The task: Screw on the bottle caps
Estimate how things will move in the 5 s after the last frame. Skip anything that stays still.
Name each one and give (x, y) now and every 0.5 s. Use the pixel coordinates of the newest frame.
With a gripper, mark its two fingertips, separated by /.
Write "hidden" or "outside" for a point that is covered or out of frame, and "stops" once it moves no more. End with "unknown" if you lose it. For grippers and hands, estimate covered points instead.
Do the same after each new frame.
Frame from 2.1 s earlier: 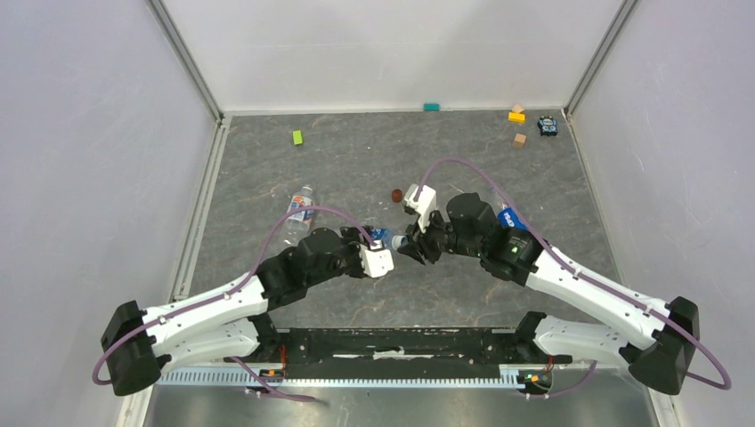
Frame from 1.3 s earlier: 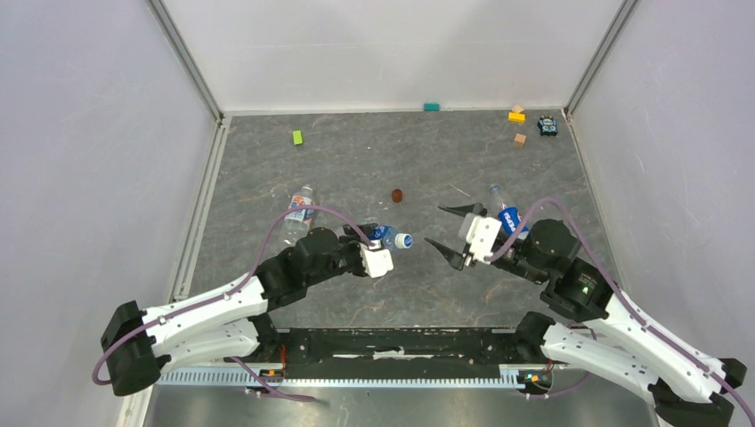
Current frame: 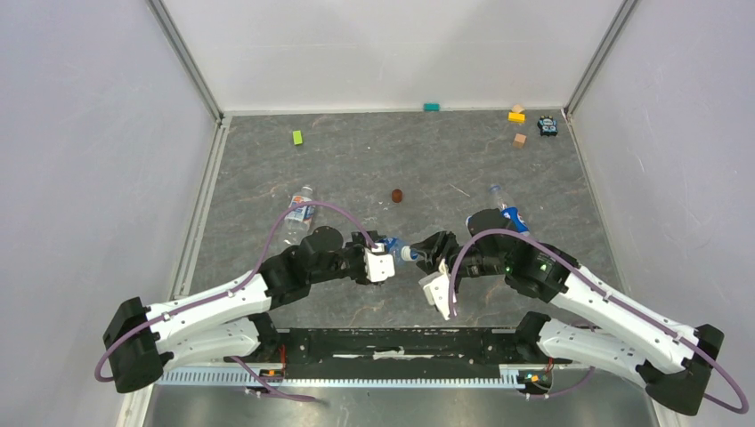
white and blue bottle cap: (409, 254) (408, 255) (406, 252) (404, 244) (407, 238) (407, 244) (408, 248) (407, 251) (401, 248) stops
robot's left gripper: (386, 240)/(390, 264) (387, 241)/(391, 265) (383, 241)/(387, 266) (378, 233)/(384, 257) (384, 226)/(391, 251) (383, 230)/(389, 255) (384, 236)/(389, 261) (385, 238)/(389, 263) (377, 237)/(382, 261) stops
robot's right gripper: (416, 263)/(410, 249) (413, 262)/(408, 249) (406, 260)/(404, 249) (401, 247)/(406, 240) (412, 240)/(422, 223) (413, 260)/(421, 216) (415, 263)/(412, 237) (410, 260)/(407, 246) (402, 254)/(403, 243) (396, 254)/(401, 248) (405, 255)/(414, 233)

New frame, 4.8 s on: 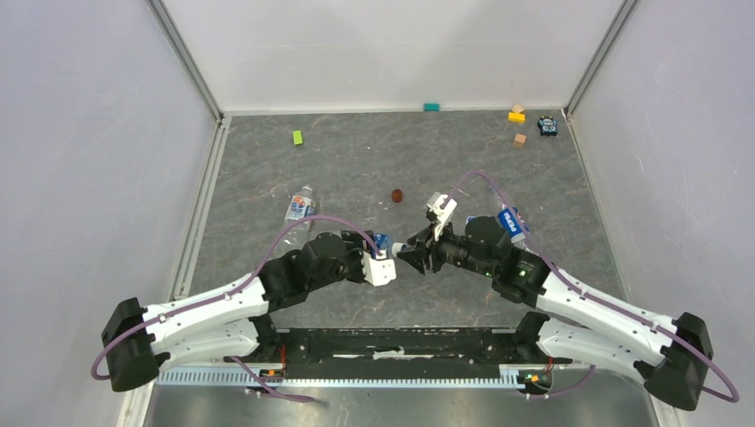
robot's right gripper: (398, 252)/(407, 240) (415, 265)/(416, 240) (411, 268)/(408, 247) (410, 271)/(405, 254) (406, 268)/(405, 256) (398, 263)/(402, 253) (401, 254)/(407, 240) (412, 265)/(412, 236) (412, 266)/(406, 243) (408, 269)/(403, 250) (406, 265)/(403, 253)

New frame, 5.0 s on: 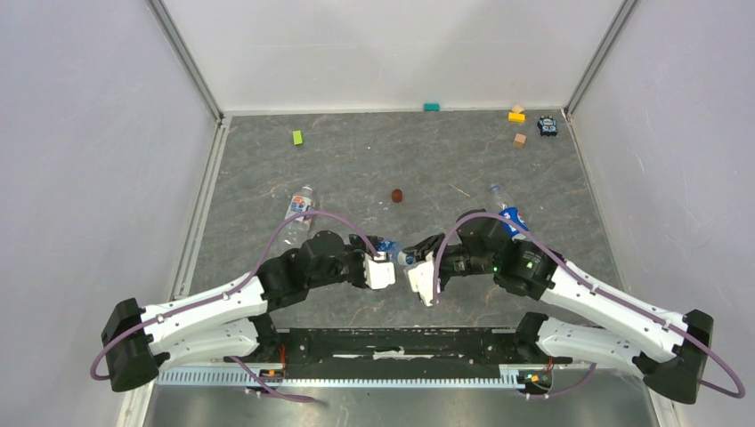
blue-labelled water bottle: (383, 248) (380, 243) (380, 237) (358, 183) (339, 138) (339, 140) (341, 148) (342, 151) stops
white and blue bottle cap: (405, 257) (402, 251) (404, 244) (364, 166) (333, 113) (331, 114) (337, 124) (340, 129) stops
robot's left gripper: (383, 242)/(386, 266) (380, 237)/(384, 261) (379, 232)/(384, 256) (352, 181)/(370, 197) (329, 125)/(348, 128) (332, 134)/(349, 136) (334, 143)/(352, 147) (335, 146)/(355, 151) (330, 154)/(356, 160) (315, 159)/(344, 164) (286, 156)/(319, 157)
robot's right gripper: (406, 265)/(403, 253) (401, 256)/(402, 244) (410, 247)/(429, 208) (427, 251)/(452, 219) (429, 251)/(453, 219) (426, 252)/(450, 220) (425, 252)/(448, 220) (424, 253)/(448, 220) (424, 254)/(447, 220) (428, 251)/(453, 220) (431, 255)/(459, 231)

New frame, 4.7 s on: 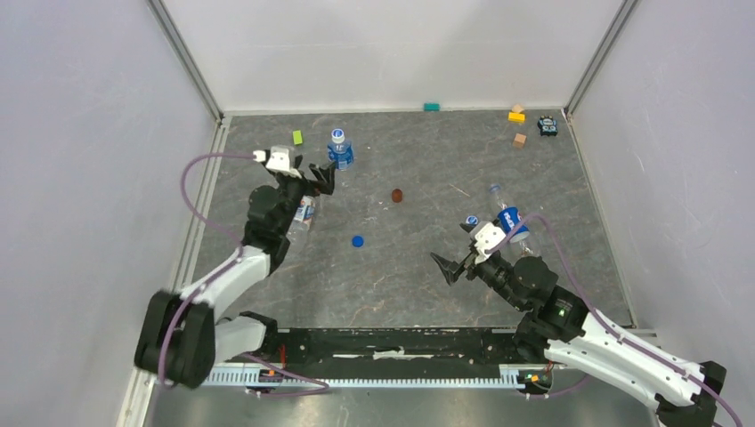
clear bottle with pale label: (300, 213) (300, 213) (300, 213) (300, 213) (300, 213) (301, 214) (305, 216) (309, 219) (312, 221) (316, 224) (320, 226)
robot's left gripper: (303, 156)/(334, 160) (279, 189)/(312, 188) (266, 210)/(298, 204) (282, 208)/(311, 204) (289, 215)/(314, 211) (296, 219)/(315, 218) (285, 201)/(305, 202) (303, 197)/(322, 206) (316, 214)/(333, 233) (320, 217)/(336, 237) (322, 219)/(338, 239)
robot's right gripper: (431, 252)/(458, 225) (431, 252)/(461, 231) (423, 258)/(450, 235) (424, 258)/(451, 234) (424, 260)/(450, 235) (425, 260)/(451, 235) (423, 254)/(450, 228) (430, 230)/(458, 206) (451, 222)/(478, 202) (463, 218)/(490, 201) (466, 219)/(483, 209)

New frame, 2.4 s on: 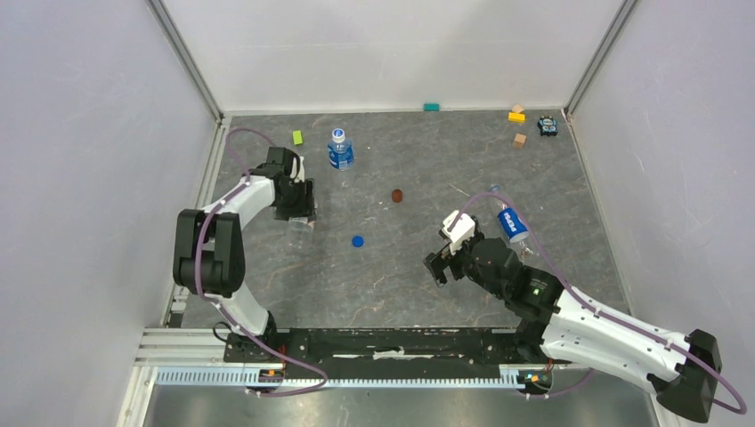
clear bottle with pale label: (301, 213) (304, 216) (308, 218) (312, 221) (315, 223) (319, 226) (323, 228) (326, 230) (330, 233) (334, 235) (337, 238)
robot's left gripper: (296, 220)/(314, 218) (286, 204)/(306, 204) (297, 195)/(317, 203) (315, 214)/(332, 232) (319, 217)/(336, 236) (322, 219)/(338, 239) (324, 220)/(339, 239) (326, 221)/(341, 241) (327, 222)/(341, 242) (330, 224)/(344, 245) (337, 228)/(348, 251)
robot's right gripper: (424, 260)/(451, 235) (425, 256)/(451, 231) (426, 235)/(453, 211) (447, 224)/(474, 203) (463, 218)/(491, 202) (466, 218)/(482, 208) (467, 222)/(480, 214) (469, 222)/(479, 216) (468, 223)/(477, 217) (464, 222)/(472, 218) (443, 209)/(449, 201)

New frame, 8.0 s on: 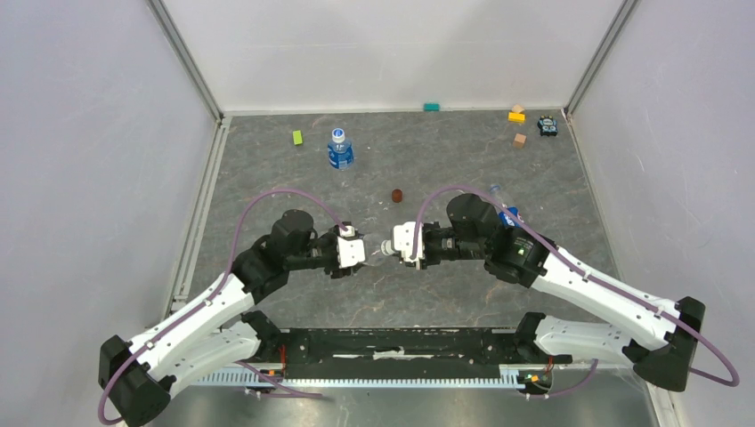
robot's left gripper: (364, 239)/(367, 263) (366, 243)/(369, 266) (363, 240)/(368, 263) (362, 236)/(368, 258) (362, 241)/(368, 263) (365, 239)/(371, 261) (368, 242)/(373, 264) (376, 243)/(380, 266) stops
robot's right gripper: (393, 252)/(393, 239) (392, 254)/(392, 242) (389, 249)/(392, 238) (387, 243)/(394, 237) (388, 246)/(396, 244) (385, 242)/(409, 234) (402, 246)/(417, 210) (407, 270)/(404, 236) (404, 269)/(400, 239) (401, 262)/(399, 245) (397, 257)/(397, 244)

